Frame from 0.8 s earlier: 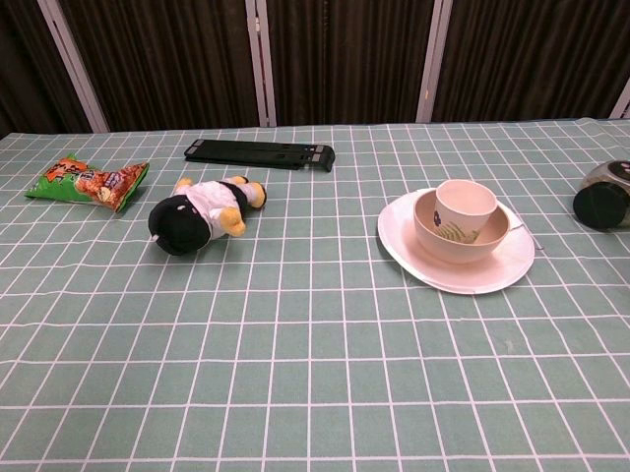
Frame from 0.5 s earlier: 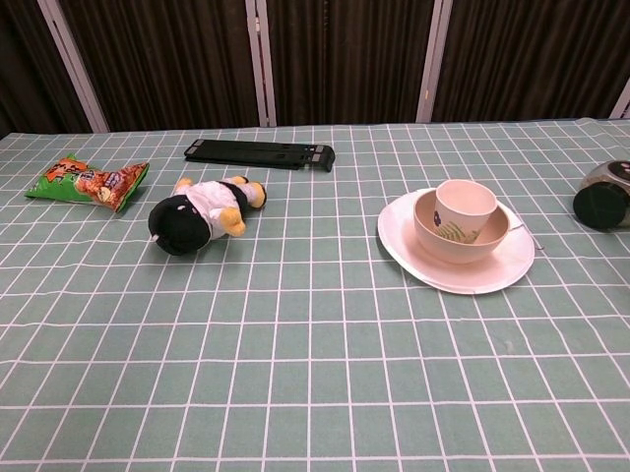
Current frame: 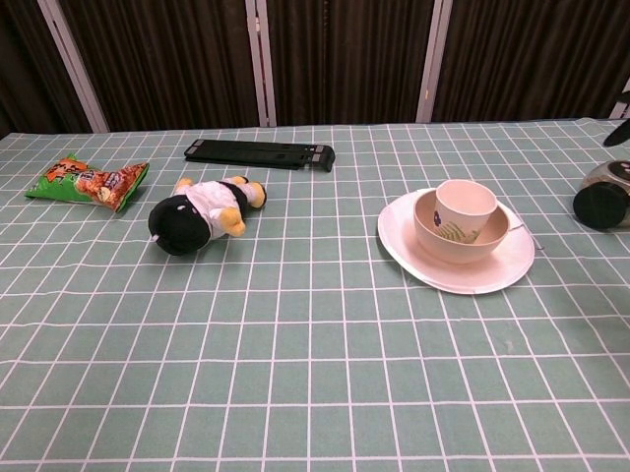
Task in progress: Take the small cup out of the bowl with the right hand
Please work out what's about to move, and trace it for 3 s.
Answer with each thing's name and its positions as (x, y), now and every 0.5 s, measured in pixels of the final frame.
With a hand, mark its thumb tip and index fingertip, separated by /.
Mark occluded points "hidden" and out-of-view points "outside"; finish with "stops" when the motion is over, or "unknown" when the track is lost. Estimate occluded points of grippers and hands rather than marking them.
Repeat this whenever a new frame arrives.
small white cup with floral print: (462, 216) (462, 216) (462, 216) (462, 213) (487, 186) (587, 190) (618, 229)
right robot hand: (628, 202)/(604, 145) (509, 229)/(498, 200) (481, 222)/(476, 199) (473, 212)/(470, 196) (495, 179)/(494, 168) outside outside

